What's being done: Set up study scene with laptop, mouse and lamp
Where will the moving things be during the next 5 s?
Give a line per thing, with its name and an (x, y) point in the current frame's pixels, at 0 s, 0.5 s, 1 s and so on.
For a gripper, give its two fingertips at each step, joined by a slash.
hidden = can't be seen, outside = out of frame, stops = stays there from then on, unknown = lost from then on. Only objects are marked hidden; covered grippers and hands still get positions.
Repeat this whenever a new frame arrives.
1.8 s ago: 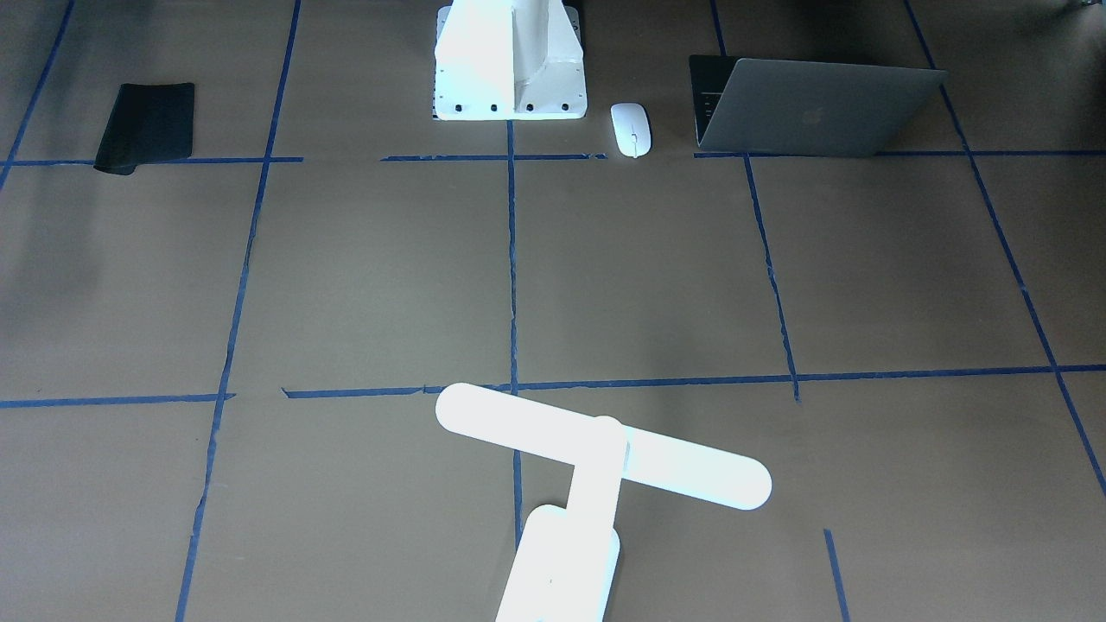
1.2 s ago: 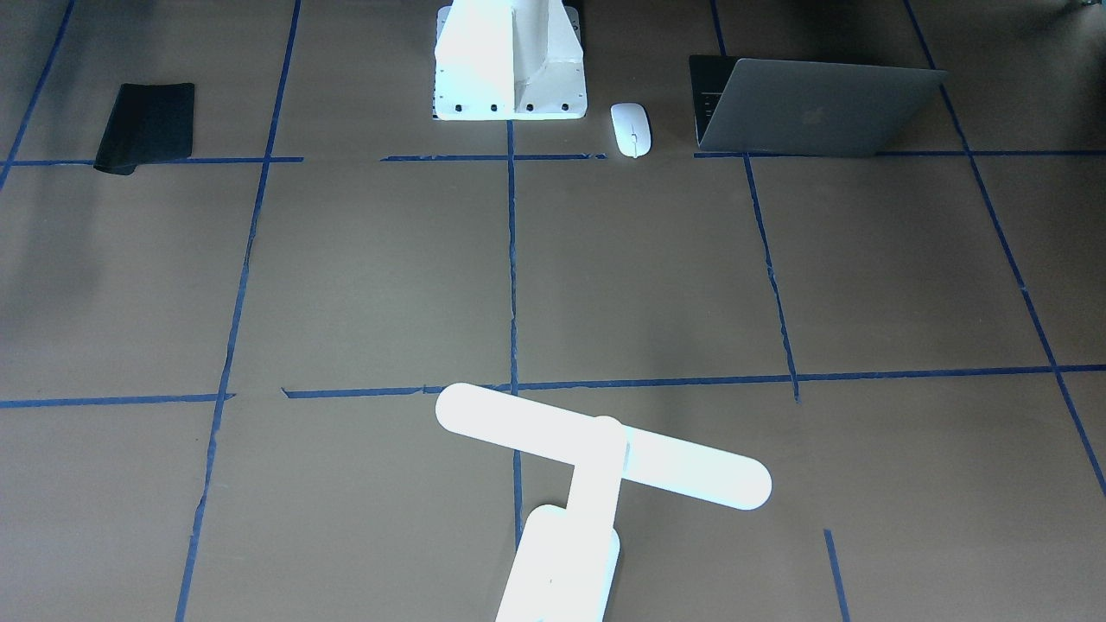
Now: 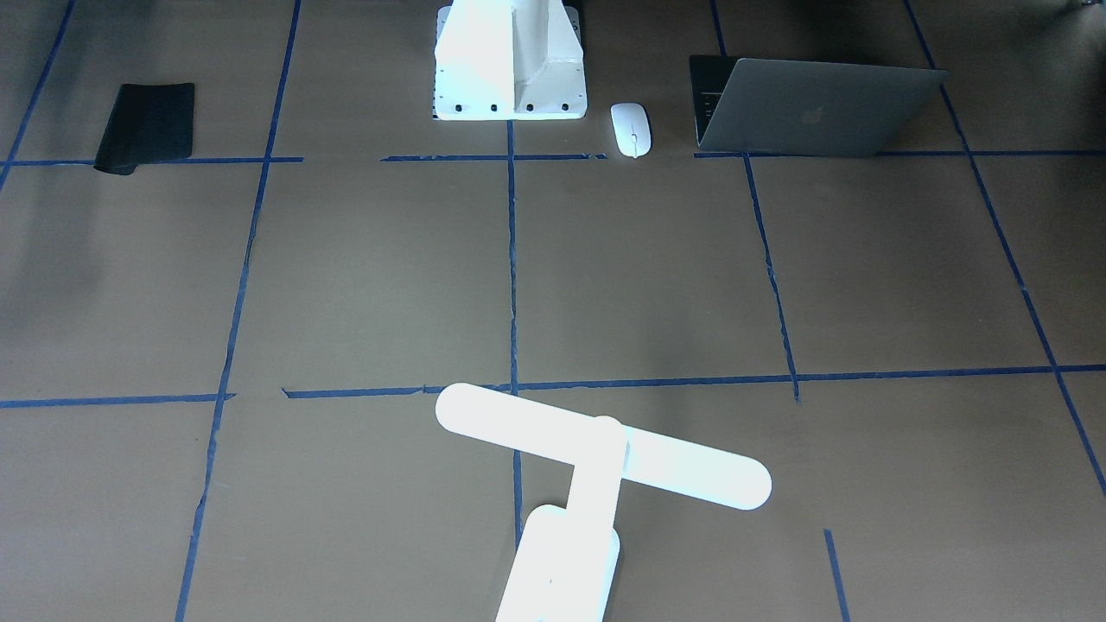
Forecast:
grey laptop: (809, 107) (809, 107) (809, 107) (809, 107) (809, 107) (809, 107) (815, 121) (825, 142) (835, 162) (797, 218) (734, 291)
robot's left gripper: outside (1053, 232)/(988, 190) (947, 173)/(904, 123) (862, 118)/(837, 62) (814, 91)/(801, 34) (824, 100)/(812, 49) (830, 95)/(822, 66) (856, 96)/(855, 93) (875, 122)/(874, 119) (822, 192)/(821, 189) (745, 309)/(744, 305)

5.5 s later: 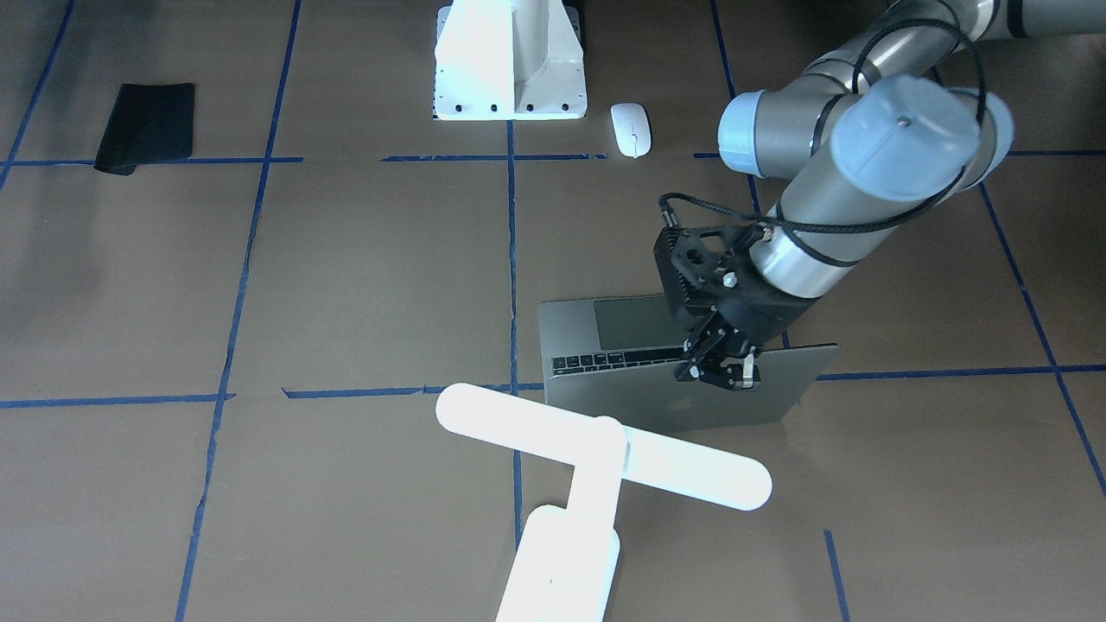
grey laptop: (672, 365) (655, 359) stops
robot's left gripper: (684, 374)/(683, 370) (675, 390)/(665, 363) (757, 392)/(726, 326) (867, 333)/(820, 268) (993, 290)/(931, 240) outside/(1069, 202) outside/(1076, 185) outside/(1070, 179) stops
robot's right gripper: outside outside outside outside outside outside (24, 181)/outside (99, 176)/(40, 180) (152, 148)/(100, 151) (144, 138)/(90, 145) (127, 142)/(77, 151)

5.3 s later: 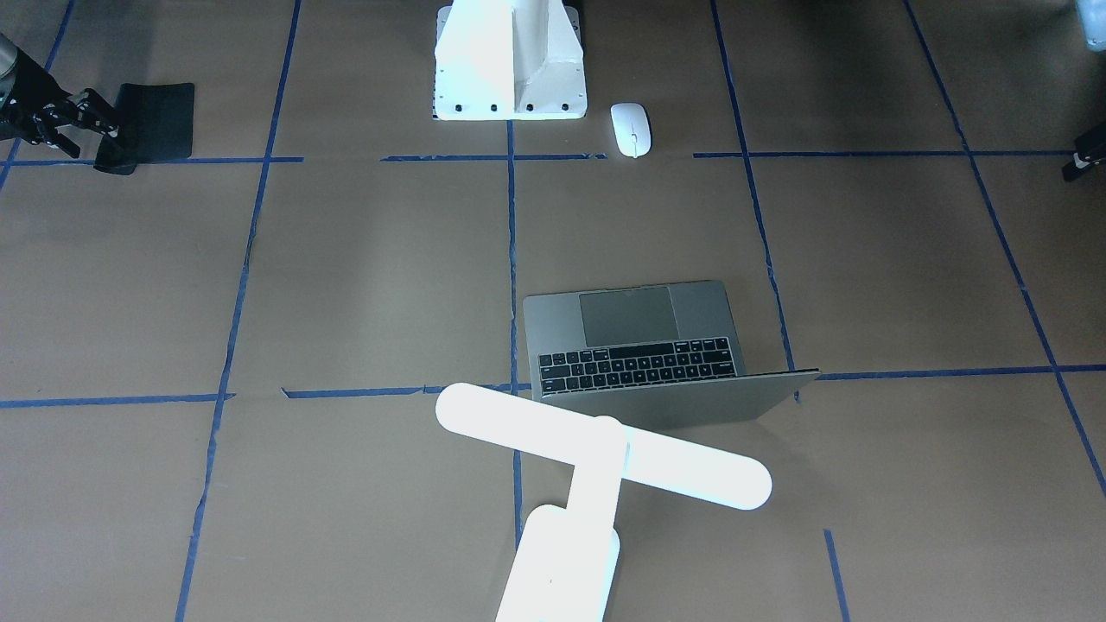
black mouse pad: (147, 126) (154, 126) (161, 126) (178, 131) (245, 179) (317, 229) (385, 278) (425, 320) (465, 361) (457, 370) (454, 373)
robot's left gripper: outside/(1067, 175) outside/(1067, 175) outside/(1067, 175) outside/(1068, 174) outside/(1068, 174) outside/(1069, 171) outside/(1067, 168) outside/(1067, 168) outside/(1067, 168) outside/(1066, 167) outside/(1039, 143)
robot's right gripper: (128, 144)/(82, 152) (127, 150)/(102, 154) (123, 152)/(123, 152) (150, 152)/(149, 152) (208, 196)/(207, 196) (289, 251)/(289, 251) (359, 312)/(358, 312) (397, 369)/(397, 369) (427, 392)/(426, 392) (442, 395)/(408, 388) (376, 374)/(306, 373)

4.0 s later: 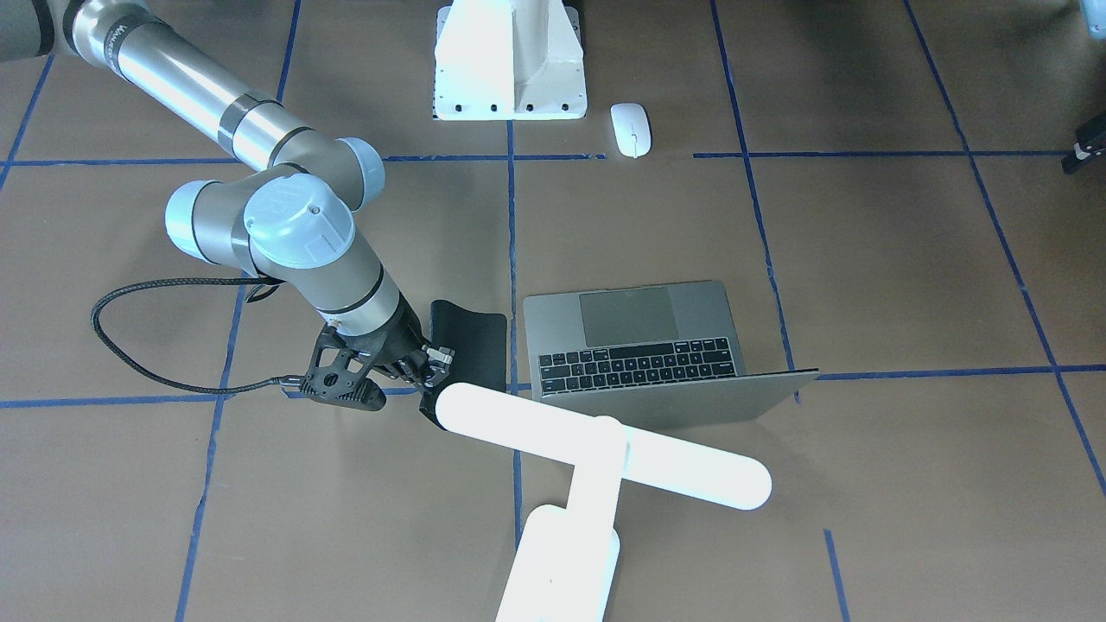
robot's left gripper: outside/(1067, 168) outside/(1066, 167) outside/(1039, 143) (1007, 143)/(939, 123) (897, 124)/(831, 111) (789, 120)/(729, 113) (707, 110)/(654, 114) (662, 133)/(611, 138) (659, 131)/(609, 136) (652, 119)/(602, 123) (653, 118)/(604, 122)
robot's right gripper: (427, 392)/(426, 392) (442, 395)/(408, 388) (376, 374)/(306, 373) (188, 334)/(107, 348) outside outside outside stops

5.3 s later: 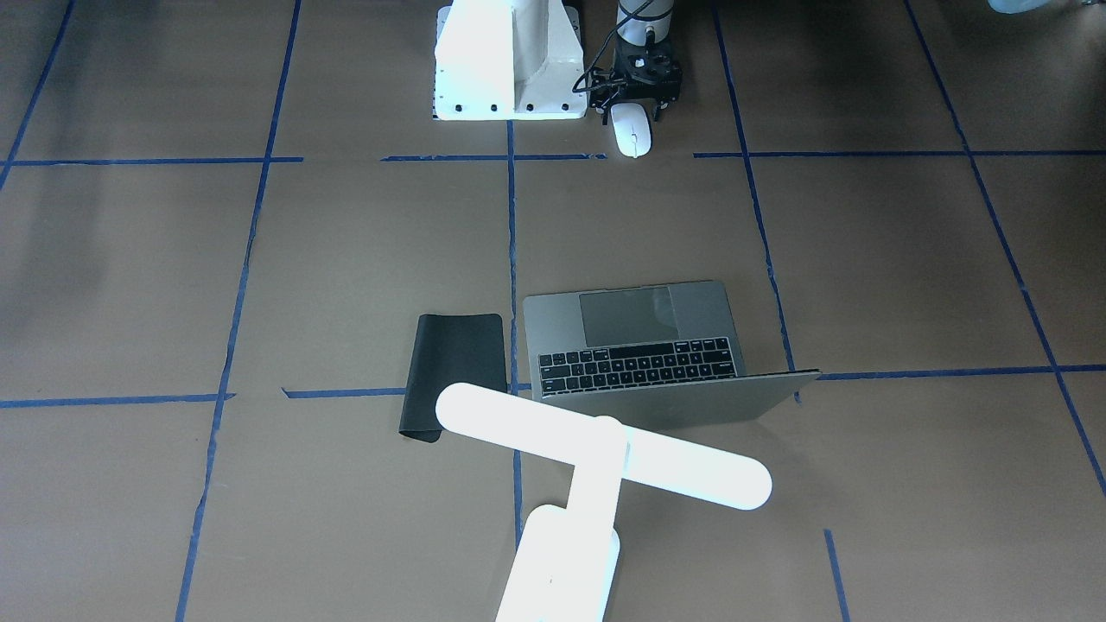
white computer mouse: (631, 130) (629, 130) (627, 130) (606, 155) (546, 232) (487, 308) (446, 362) (442, 370) (437, 378) stops
robot's left gripper: (653, 119)/(605, 123) (644, 121)/(612, 123) (643, 116)/(610, 119) (633, 134)/(597, 133) (585, 205)/(546, 204) (516, 290)/(475, 289) (463, 356)/(421, 355) (465, 356)/(400, 355) (474, 330)/(408, 327) (573, 251)/(509, 247) (763, 205)/(696, 191)

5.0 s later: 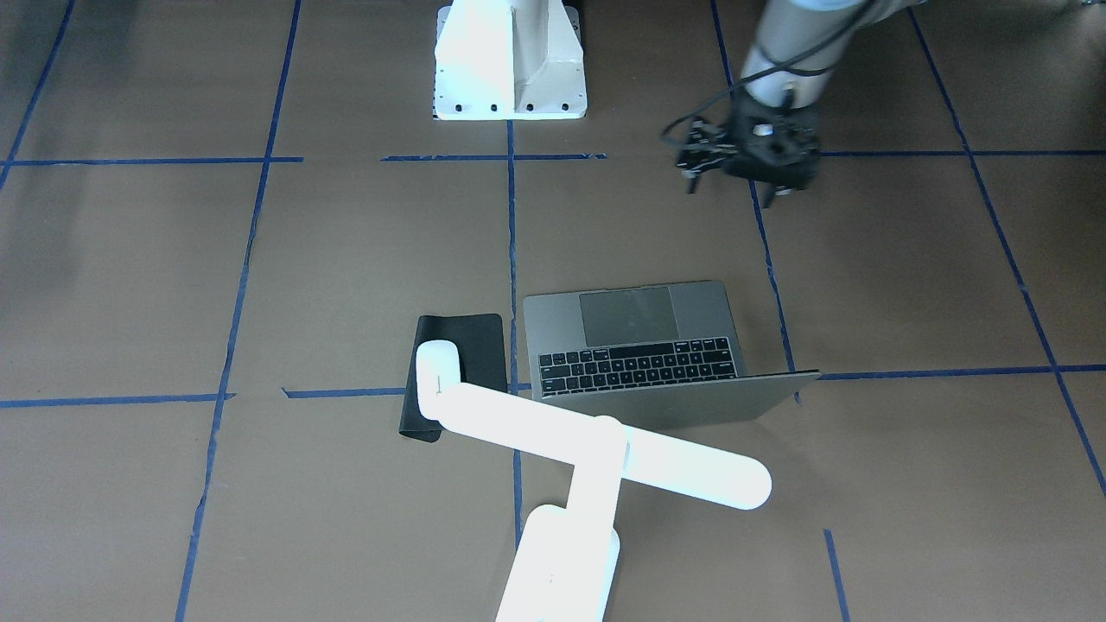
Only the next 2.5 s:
robot's left gripper: (763, 205)/(696, 191) (1012, 193)/(938, 174) outside/(1095, 163) outside outside outside

